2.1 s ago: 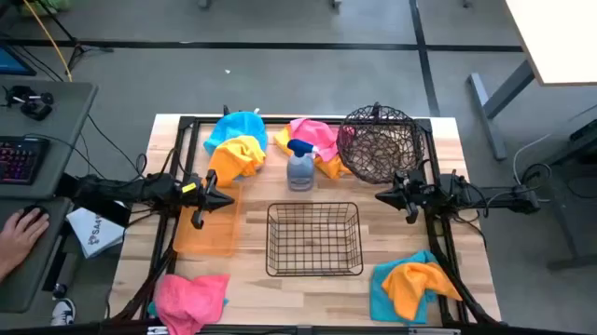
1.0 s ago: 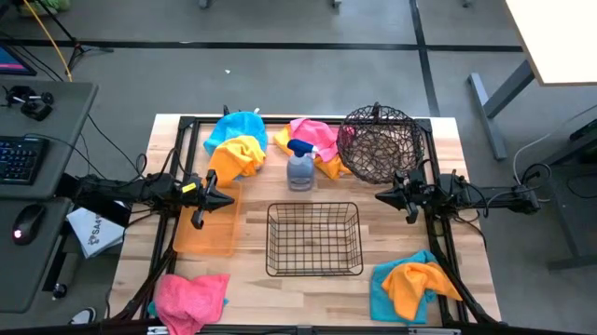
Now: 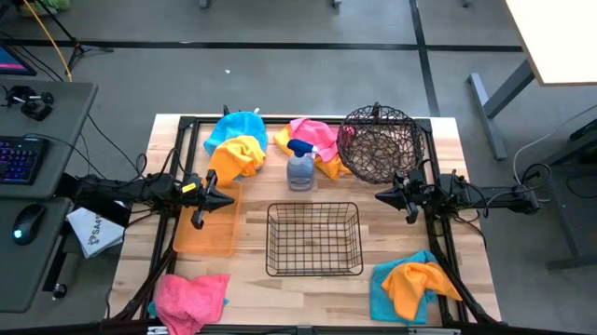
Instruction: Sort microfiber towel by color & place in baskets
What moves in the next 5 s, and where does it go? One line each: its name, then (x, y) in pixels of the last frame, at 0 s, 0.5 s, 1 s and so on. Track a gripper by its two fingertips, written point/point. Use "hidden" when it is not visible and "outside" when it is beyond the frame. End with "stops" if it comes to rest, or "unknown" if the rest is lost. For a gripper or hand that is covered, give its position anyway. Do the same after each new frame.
orange towel: (236, 158) (236, 158) (236, 158) (236, 158) (236, 158) (236, 158) (237, 152) (238, 145) (248, 133) (274, 138) (307, 221)
robot's left gripper: (234, 202)/(234, 202) (234, 202)/(234, 202) (232, 196)/(232, 196) (197, 138)/(197, 138) (224, 148)/(230, 153) (239, 150)/(238, 161) (239, 146)/(235, 156) (228, 152)/(228, 152) (223, 84)/(223, 84) (269, 112)/(269, 112) (308, 205)/(308, 205)

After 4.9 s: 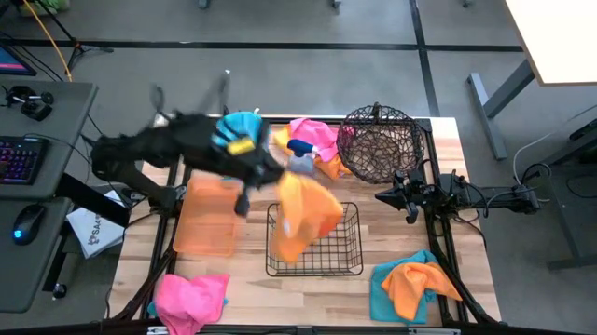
orange towel: (303, 215) (325, 244) (317, 246) (312, 247) (310, 245) stops
orange towel: (315, 154) (315, 154) (315, 154) (315, 154) (315, 154) (315, 154) (315, 154) (315, 154) (315, 154) (315, 152) (274, 126)
pink towel: (318, 138) (318, 138) (318, 138) (318, 138) (318, 138) (318, 138) (318, 138) (318, 138) (318, 138) (317, 137) (288, 128)
robot's left gripper: (301, 183)/(301, 183) (325, 227)/(325, 227) (308, 234)/(307, 240) (301, 226)/(296, 243) (302, 170)/(300, 190) (266, 78)/(274, 93) (275, 114)/(276, 126) (275, 124)/(278, 135) (276, 131)/(280, 142) (277, 135)/(277, 136) (260, 91)/(260, 91)

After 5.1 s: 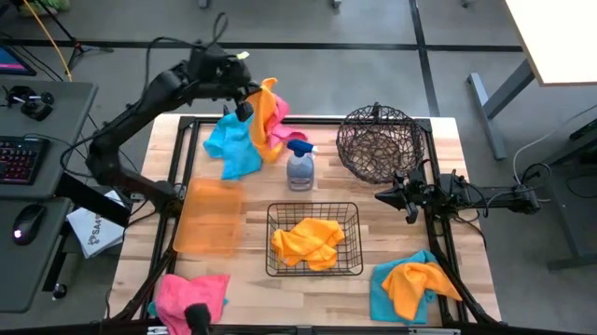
orange towel: (264, 120) (281, 114) (294, 170) (306, 241) (342, 248) (326, 249) (324, 247) stops
robot's left gripper: (260, 86)/(260, 86) (272, 82)/(272, 82) (235, 57)/(235, 57) (323, 200)/(323, 200) (336, 212)/(336, 212) (324, 210)/(324, 210) (312, 235)/(312, 235) (312, 237)/(310, 242) (307, 218)/(302, 233) (294, 182)/(295, 196) (284, 144)/(287, 155)
robot's right gripper: (376, 197)/(376, 197) (376, 197)/(376, 197) (376, 197)/(376, 197) (376, 197)/(376, 197) (376, 197)/(376, 197) (376, 197)/(376, 197) (376, 197)/(376, 197) (376, 197)/(376, 197) (376, 197)/(376, 197) (376, 197)/(376, 197) (391, 160)/(391, 160)

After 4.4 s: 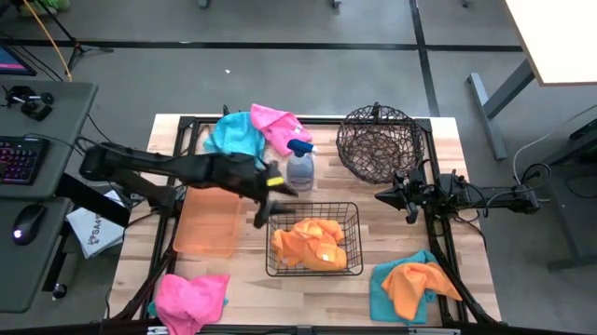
orange towel: (417, 287) (417, 287) (417, 287) (417, 287) (417, 287) (417, 287) (355, 253) (317, 244) (311, 242) stops
robot's left gripper: (297, 195)/(296, 210) (286, 146)/(290, 156) (261, 131)/(267, 141) (241, 125)/(247, 138) (215, 132)/(216, 147) (205, 127)/(207, 142) (202, 121)/(206, 135) stops
robot's right gripper: (376, 197)/(376, 197) (384, 174)/(384, 174) (373, 189)/(372, 186) (403, 254)/(405, 242) (410, 281)/(416, 269) (410, 280)/(411, 276) (369, 240)/(369, 240) (288, 228)/(288, 228) (320, 236)/(320, 236) (306, 243)/(306, 243) (304, 248)/(310, 245)

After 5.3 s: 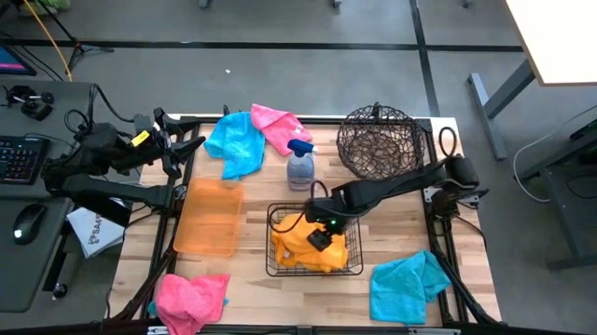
blue towel: (407, 287) (407, 287) (407, 287) (405, 289) (398, 282) (363, 262) (322, 240) (281, 218) (279, 221) (268, 210) (219, 193)
robot's left gripper: (203, 122)/(207, 137) (216, 127)/(219, 139) (250, 138)/(253, 150) (253, 133)/(256, 146) (233, 119)/(235, 132) (235, 119)/(237, 129) (272, 160)/(268, 177) (282, 188)/(274, 207) (290, 210)/(279, 226) (281, 206)/(281, 207) (225, 171)/(225, 171)
robot's right gripper: (319, 245)/(330, 236) (340, 245)/(348, 229) (402, 283)/(412, 268) (401, 279)/(413, 267) (406, 276)/(406, 276) (361, 206)/(361, 206) (303, 198)/(303, 197) (287, 207)/(287, 207) (287, 204)/(287, 204) (288, 208)/(288, 200) (312, 188)/(316, 170)

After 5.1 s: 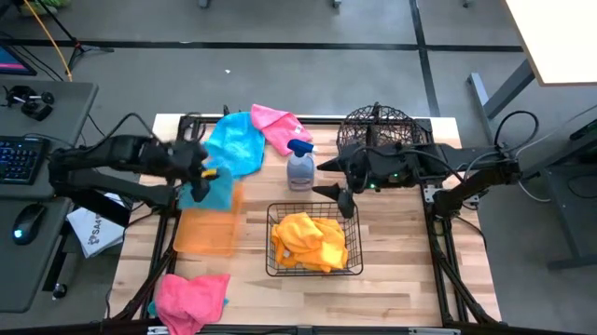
blue towel: (207, 190) (206, 203) (206, 216) stops
pink towel: (190, 301) (190, 301) (190, 301) (190, 301) (190, 301) (190, 301) (192, 301) (194, 300) (197, 300) (210, 283) (260, 191)
robot's left gripper: (218, 175)/(218, 175) (206, 204)/(206, 204) (211, 210)/(211, 219) (218, 185)/(216, 200) (190, 235)/(191, 251) (181, 310)/(178, 328) (188, 289)/(186, 307) (193, 278)/(190, 297) (193, 286)/(190, 304) (194, 283)/(194, 283) (241, 180)/(241, 180)
robot's right gripper: (313, 188)/(318, 170) (316, 190)/(321, 172) (317, 191)/(322, 173) (317, 191)/(322, 173) (319, 192)/(324, 174) (325, 195)/(330, 176) (326, 195)/(330, 176) (326, 194)/(331, 175) (325, 192)/(331, 174) (325, 192)/(331, 173) (313, 194)/(315, 174)

